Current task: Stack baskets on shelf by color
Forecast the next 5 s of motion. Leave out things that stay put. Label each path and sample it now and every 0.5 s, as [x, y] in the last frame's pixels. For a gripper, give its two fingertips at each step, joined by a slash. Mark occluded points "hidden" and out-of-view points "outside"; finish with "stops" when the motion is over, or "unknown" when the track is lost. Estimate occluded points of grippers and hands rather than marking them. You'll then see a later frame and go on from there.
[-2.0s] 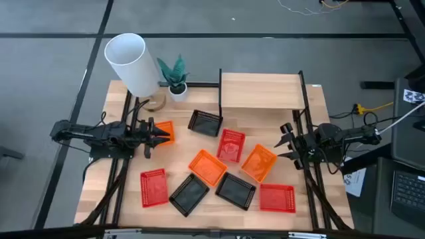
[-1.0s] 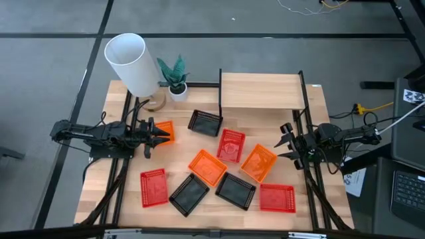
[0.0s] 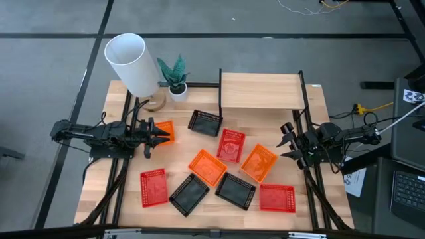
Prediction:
robot's left gripper: [170, 135]/[169, 139] [168, 132]/[168, 136] [162, 125]/[161, 130] [163, 126]/[162, 130] [165, 128]/[164, 132] [165, 128]/[164, 132] [161, 124]/[161, 130] stops
robot's right gripper: [281, 155]/[277, 147] [280, 153]/[277, 145] [289, 147]/[284, 139] [285, 140]/[281, 132] [262, 150]/[260, 142] [258, 158]/[256, 151] [264, 150]/[267, 145] [251, 171]/[253, 166] [248, 176]/[250, 171] [249, 176]/[252, 171] [253, 171]/[253, 170]

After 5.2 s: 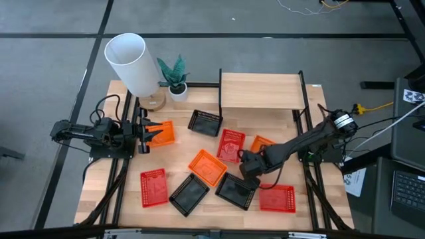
orange plastic basket: [261, 154] [250, 128] [244, 102] [240, 87] [237, 88] stops
red plastic basket: [231, 145] [231, 145] [231, 145] [231, 145] [231, 145] [231, 145] [231, 145] [231, 145] [233, 144] [237, 142] [242, 139]
robot's right gripper: [254, 168]/[254, 167] [243, 144]/[243, 144] [240, 111]/[240, 111] [236, 105]/[236, 105] [234, 105]/[234, 105] [235, 105]/[235, 99] [234, 116]/[235, 110] [229, 155]/[229, 149] [233, 163]/[234, 158] [235, 159]/[236, 156] [244, 155]/[244, 155]

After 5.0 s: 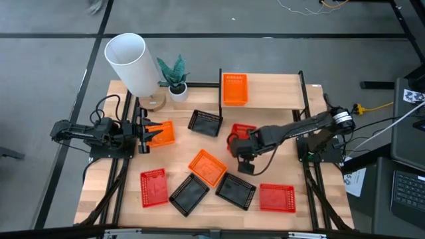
red plastic basket: [242, 139] [250, 121] [259, 104] [266, 90] stops
robot's right gripper: [244, 155]/[244, 155] [258, 139]/[258, 139] [277, 106]/[277, 106] [268, 106]/[268, 106] [267, 103]/[267, 103] [265, 105]/[265, 103] [264, 100]/[264, 95] [259, 140]/[258, 137] [267, 178]/[267, 174] [270, 196]/[273, 193] [280, 198]/[284, 195]

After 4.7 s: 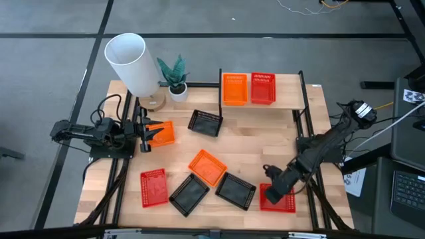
red plastic basket: [278, 198] [284, 191] [274, 167] [266, 157] [264, 155] [264, 155] [266, 154] [255, 142] [269, 96] [270, 77] [265, 82]
robot's right gripper: [272, 199]/[275, 196] [288, 187]/[292, 185] [268, 156]/[272, 153] [252, 154]/[254, 149] [260, 177]/[260, 172] [264, 176]/[264, 171] [263, 171]/[263, 171] [251, 160]/[251, 159] [253, 109]/[253, 109] [264, 96]/[264, 96] [262, 97]/[262, 97]

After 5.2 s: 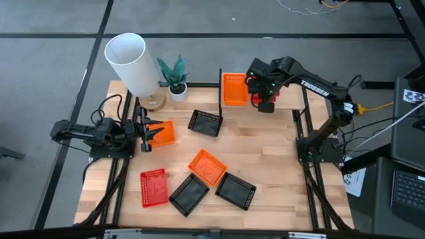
orange plastic basket: [158, 135] [158, 135] [158, 135] [158, 135] [158, 135] [159, 136] [173, 140] [193, 146] stops
robot's left gripper: [162, 122]/[163, 127] [162, 122]/[163, 127] [162, 122]/[163, 127] [165, 121]/[166, 126] [169, 128]/[170, 132] [165, 133]/[168, 137] [197, 142]/[199, 146] [212, 145]/[213, 150] [201, 143]/[201, 148] [177, 137]/[178, 141] [167, 130]/[169, 135]
robot's right gripper: [261, 98]/[261, 98] [261, 99]/[261, 98] [262, 102]/[263, 97] [258, 131]/[258, 127] [265, 159]/[265, 155] [265, 170]/[266, 166] [265, 183]/[265, 178] [264, 182]/[263, 178] [257, 197]/[254, 193] [251, 204]/[248, 200] [252, 205]/[248, 202]

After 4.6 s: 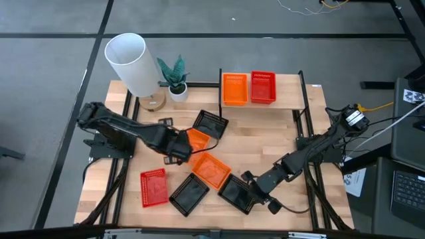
black plastic basket: [238, 194] [239, 193] [240, 193] [244, 183] [254, 162] [271, 127] [289, 93] [295, 82] [293, 86] stops
robot's left gripper: [173, 137]/[174, 141] [166, 130]/[167, 135] [165, 131]/[166, 136] [161, 129]/[162, 134] [165, 136]/[166, 140] [169, 138]/[171, 142] [169, 137]/[171, 141] [169, 133]/[171, 137] stops
robot's right gripper: [249, 206]/[246, 202] [252, 206]/[249, 202] [256, 203]/[253, 199] [253, 195]/[253, 195] [259, 182]/[259, 182] [269, 125]/[269, 125] [285, 102]/[285, 102] [292, 104]/[292, 104] [293, 108]/[293, 108] [294, 106]/[295, 104] [296, 105]/[296, 101]

